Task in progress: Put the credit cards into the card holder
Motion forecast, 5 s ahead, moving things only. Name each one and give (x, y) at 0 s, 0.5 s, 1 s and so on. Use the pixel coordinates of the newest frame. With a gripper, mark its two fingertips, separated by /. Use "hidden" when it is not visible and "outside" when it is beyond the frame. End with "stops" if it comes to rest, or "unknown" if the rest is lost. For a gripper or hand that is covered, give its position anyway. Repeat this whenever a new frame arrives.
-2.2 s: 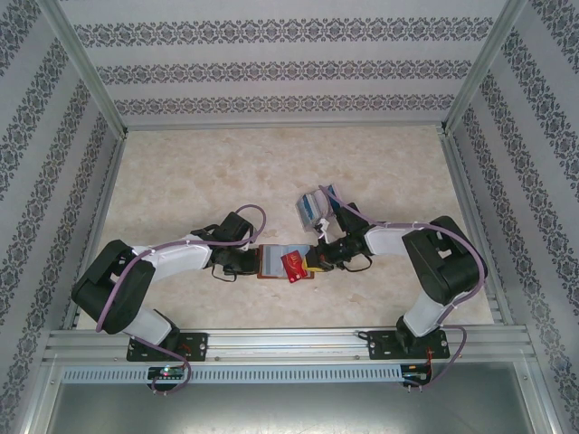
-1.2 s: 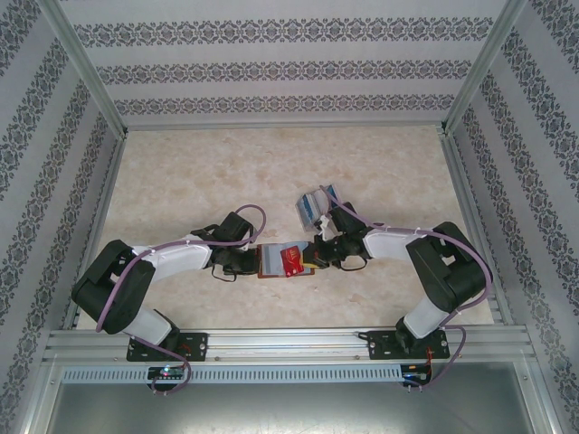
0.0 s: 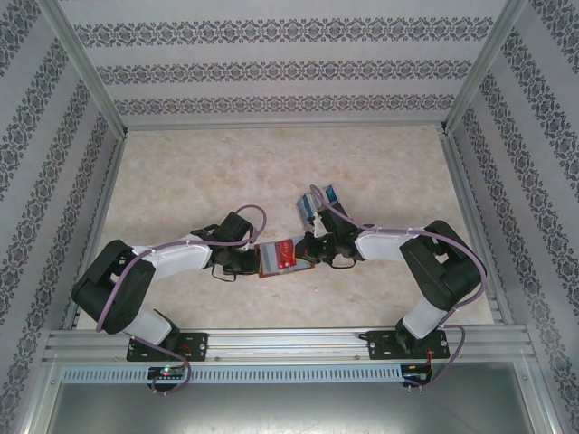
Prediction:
red credit card: (285, 254) (272, 258) (268, 259) (270, 259) (271, 259) stops
robot's left gripper: (257, 269)/(257, 269) (257, 270)/(257, 270) (254, 269)/(255, 269) (254, 269)/(255, 269) (255, 269)/(255, 269) (255, 269)/(255, 269) (255, 270)/(255, 270) (255, 269)/(255, 269) (256, 269)/(256, 269) (255, 261)/(257, 261) (251, 250)/(256, 247)
robot's right gripper: (294, 256)/(295, 256) (281, 262)/(282, 263) (275, 262)/(279, 263) (289, 261)/(302, 262) (293, 266)/(301, 267) (295, 266)/(307, 266) (293, 264)/(305, 264) (289, 264)/(300, 263) (271, 262)/(279, 263) (255, 259)/(263, 260) (261, 234)/(271, 231)

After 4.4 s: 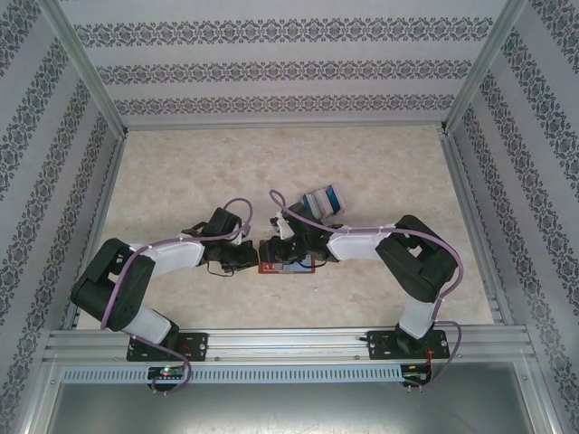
orange credit card: hidden hidden hidden hidden hidden hidden hidden (318, 203) (322, 195) (314, 234) (300, 258)
robot's left gripper: (257, 263)/(258, 263) (250, 253)/(255, 250) (251, 238)/(260, 236) (249, 238)/(263, 237) (245, 243)/(259, 243) (246, 245)/(259, 245) (249, 248)/(261, 247) (253, 249)/(261, 248) (254, 249)/(261, 248) (259, 256)/(267, 255) (264, 265)/(271, 264)
robot's right gripper: (258, 259)/(265, 259) (251, 245)/(260, 243) (322, 207)/(338, 208) (319, 201)/(335, 199) (317, 205)/(332, 203) (311, 209)/(325, 208) (311, 206)/(319, 207) (316, 207)/(317, 207) (328, 203)/(328, 203) (324, 239)/(325, 239) (307, 261)/(307, 261)

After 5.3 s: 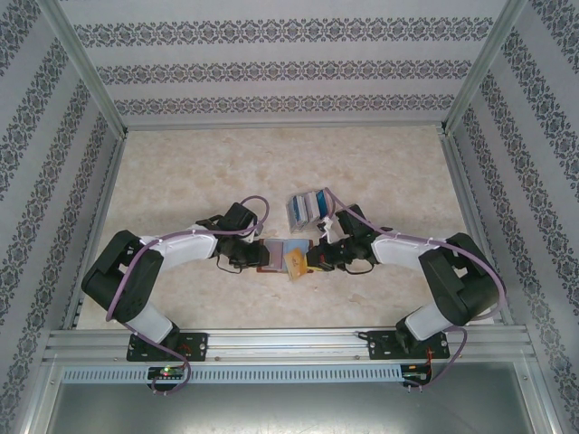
orange credit card: (295, 264) (292, 263) (290, 261) (290, 259) (285, 255) (277, 254) (267, 254) (274, 252) (273, 252) (269, 254) (268, 255)
robot's left gripper: (261, 264)/(267, 263) (258, 261)/(260, 261) (258, 261)/(260, 261) (258, 261)/(260, 261) (251, 260)/(253, 260) stops
robot's right gripper: (304, 265)/(304, 265) (302, 261)/(302, 262) (300, 263)/(301, 264) (300, 262)/(300, 262) (294, 255)/(295, 256) (286, 259)/(287, 259) (274, 259)/(275, 259) (283, 256)/(284, 256) (286, 255)/(287, 255) (276, 260)/(277, 261) (277, 259)/(286, 261)

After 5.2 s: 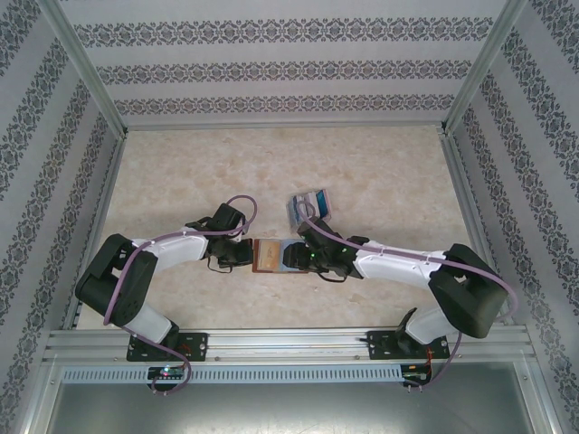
robot's left gripper: (252, 261)/(252, 261) (251, 261)/(253, 261) (251, 261)/(253, 261) (251, 262)/(253, 261) (252, 261)/(253, 261) (251, 261)/(253, 261) (234, 251)/(238, 250) (239, 255)/(244, 253) (241, 257)/(246, 255) (242, 257)/(247, 256) (245, 260)/(249, 259)
robot's right gripper: (287, 258)/(300, 261) (292, 264)/(297, 265) (298, 262)/(308, 262) (285, 261)/(299, 261) (278, 261)/(287, 261) (261, 256)/(267, 255) (243, 253)/(254, 252) (287, 258)/(303, 257) (288, 259)/(299, 258) (287, 258)/(301, 257) (285, 259)/(295, 258)

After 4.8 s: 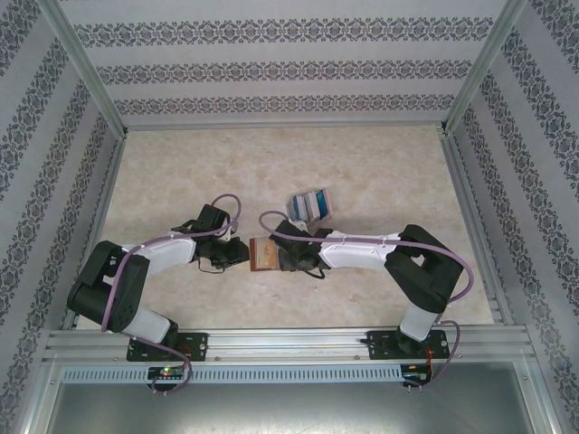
orange credit card: (266, 253) (262, 252) (263, 251) (259, 250) (257, 249) (257, 248) (258, 248) (257, 249) (257, 249) (253, 246) (250, 246)
brown card holder wallet: (278, 253) (274, 252) (276, 251) (272, 251) (269, 250) (269, 250) (270, 250) (270, 250) (270, 250) (265, 249) (261, 249)
robot's left gripper: (245, 260)/(249, 258) (246, 260)/(249, 259) (249, 259)/(250, 259) (248, 258)/(250, 258) (234, 248)/(237, 246) (243, 238)/(249, 235) (241, 246)/(250, 243) (242, 249)/(248, 247) (244, 249)/(248, 247) (233, 246)/(239, 242) (219, 244)/(225, 239)
robot's right gripper: (287, 260)/(300, 259) (278, 259)/(287, 258) (268, 253)/(277, 254) (252, 247)/(260, 249) (230, 245)/(238, 245) (259, 233)/(271, 231) (280, 257)/(293, 258) (274, 256)/(286, 257) (260, 251)/(270, 252) (240, 242)/(250, 243) (225, 241)/(235, 241)

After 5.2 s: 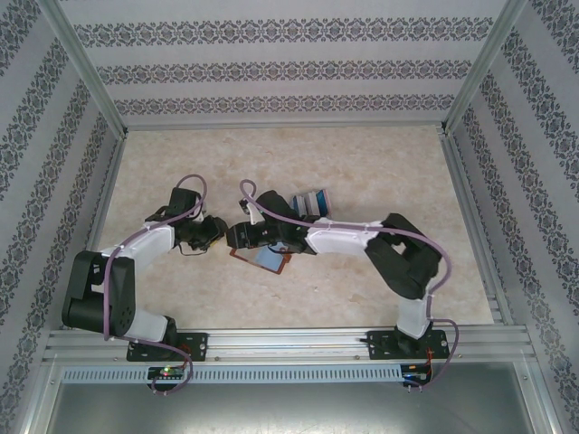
orange credit card: (250, 246) (254, 246) (258, 247) (264, 250) stops
brown card holder wallet: (261, 250) (266, 249) (270, 248) (277, 250) stops
robot's left gripper: (219, 239)/(228, 233) (233, 244)/(246, 239) (236, 252)/(243, 250) (248, 263)/(257, 261) (238, 259)/(248, 256) (236, 258)/(246, 256) (234, 258)/(245, 255) (234, 258)/(245, 255) (235, 260)/(246, 257) stops
robot's right gripper: (226, 239)/(236, 238) (285, 214)/(298, 212) (310, 200)/(326, 200) (308, 201)/(323, 200) (304, 202)/(319, 201) (303, 207)/(319, 206) (303, 203)/(320, 203) (298, 209)/(315, 209) (293, 206)/(307, 208) (298, 207)/(307, 208) (303, 208)/(306, 209)

